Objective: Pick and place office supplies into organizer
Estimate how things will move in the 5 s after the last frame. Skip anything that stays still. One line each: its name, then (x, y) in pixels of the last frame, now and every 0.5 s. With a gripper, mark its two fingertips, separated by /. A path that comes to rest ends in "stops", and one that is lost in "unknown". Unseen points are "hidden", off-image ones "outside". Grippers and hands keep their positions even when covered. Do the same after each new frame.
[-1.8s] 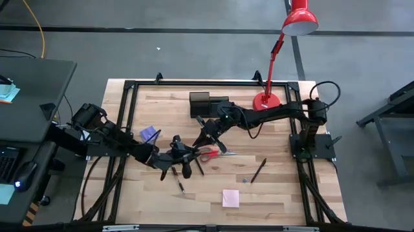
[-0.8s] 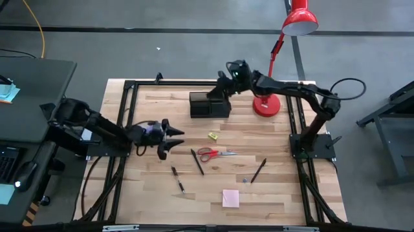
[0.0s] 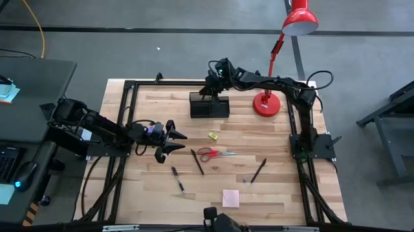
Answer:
robot's left gripper: (187, 138)/(186, 145) (188, 139)/(186, 146) (188, 139)/(186, 147) (188, 140)/(187, 147) (187, 147)/(184, 154) (185, 153)/(184, 159) (181, 158)/(181, 163) (182, 154)/(181, 159) (177, 155)/(177, 159) (163, 162)/(162, 166) (163, 163)/(163, 167)
robot's right gripper: (199, 94)/(199, 93) (198, 94)/(198, 93) (198, 96)/(198, 92) (196, 107)/(195, 103) (195, 136)/(195, 131) (198, 152)/(199, 147) (207, 163)/(209, 158) (198, 163)/(200, 158) (197, 155)/(200, 152) (194, 160)/(198, 158) (192, 158)/(195, 154)

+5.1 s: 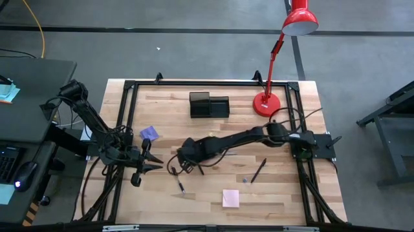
robot's right gripper: (191, 157)/(195, 154) (192, 156)/(195, 153) (192, 158)/(196, 154) (193, 160)/(197, 156) (194, 161)/(197, 158) (196, 159)/(197, 158) (196, 158)/(196, 158) (190, 158)/(190, 158) (193, 162)/(193, 161) (194, 164)/(194, 164) (187, 165)/(187, 165)

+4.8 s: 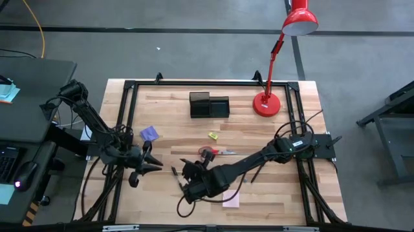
black pen: (193, 164) (186, 167) (179, 170) (173, 168) (168, 169) (167, 168) (167, 159) (171, 138) (176, 111) (183, 89) (194, 88)
robot's left gripper: (163, 166)/(162, 169) (164, 162)/(160, 174) (163, 162)/(161, 171) (163, 162)/(160, 171) (162, 162)/(160, 169) (161, 164)/(161, 166) (162, 160)/(162, 161) (167, 142)/(167, 143) (179, 111)/(179, 112) (184, 86)/(185, 86) (194, 82)/(195, 83)
robot's right gripper: (190, 165)/(190, 165) (182, 169)/(182, 169) (173, 174)/(173, 174) (168, 168)/(168, 168) (163, 169)/(163, 169) (163, 168)/(163, 168) (173, 170)/(175, 163) (200, 169)/(205, 162) (210, 173)/(215, 167) stops

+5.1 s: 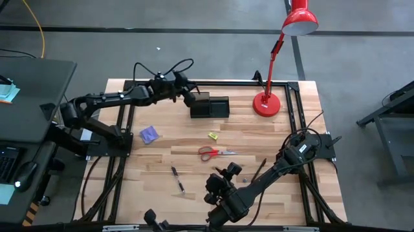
black pen: (197, 88) (197, 93) (197, 96) stops
robot's left gripper: (195, 83)/(196, 84) (197, 87)/(198, 88) (196, 84)/(200, 89) (199, 98)/(201, 104) (182, 123)/(182, 130) (171, 152)/(167, 159) (172, 148)/(169, 156) (171, 144)/(168, 152) (169, 140)/(167, 149) (171, 145)/(168, 154) (171, 146)/(168, 154)
robot's right gripper: (212, 174)/(216, 168) (211, 173)/(215, 167) (211, 173)/(215, 168) (212, 176)/(217, 171) (213, 180)/(218, 175) (218, 180)/(222, 175) (219, 176)/(223, 172) (245, 188)/(251, 186) (256, 176)/(261, 176) stops

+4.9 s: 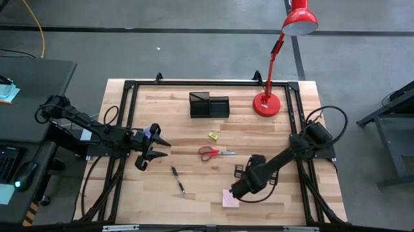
dark brown pen: hidden (258, 168) (259, 168) (256, 167) (255, 159) (235, 155) (214, 156) (200, 149) (188, 143) (182, 139) (179, 139)
robot's left gripper: (171, 146)/(168, 154) (171, 146)/(168, 154) (171, 146)/(168, 155) (171, 146)/(168, 155) (172, 147)/(169, 156) (171, 148)/(168, 156) (173, 146)/(170, 153) (174, 140)/(172, 147) (174, 137)/(172, 144) (173, 134)/(172, 140) (174, 133)/(173, 140)
robot's right gripper: (253, 173)/(258, 174) (258, 174)/(263, 175) (256, 174)/(260, 175) (256, 175)/(256, 175) (254, 167)/(254, 167) (236, 164)/(236, 163) (216, 161)/(216, 161) (199, 154)/(199, 154) (191, 150)/(191, 150) (185, 148)/(185, 148) (183, 148)/(183, 148)

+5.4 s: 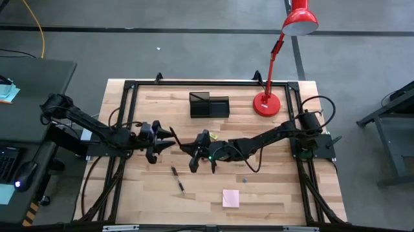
dark brown pen: (176, 138) (173, 140) (174, 141) (174, 140) (180, 113) (190, 91) (194, 89) (196, 92) (198, 95) stops
robot's left gripper: (176, 135)/(176, 142) (176, 135)/(176, 142) (176, 140)/(176, 142) (176, 138)/(176, 139) (183, 113)/(183, 114) (191, 86)/(191, 87) (203, 82)/(204, 82) (203, 86)/(205, 88) (204, 87)/(207, 90) (201, 89)/(203, 93) (189, 111)/(190, 116)
robot's right gripper: (180, 147)/(180, 147) (177, 149)/(177, 149) (178, 152)/(178, 152) (194, 169)/(198, 162) (206, 169)/(212, 162) (210, 169)/(215, 164) (213, 172)/(217, 167) stops

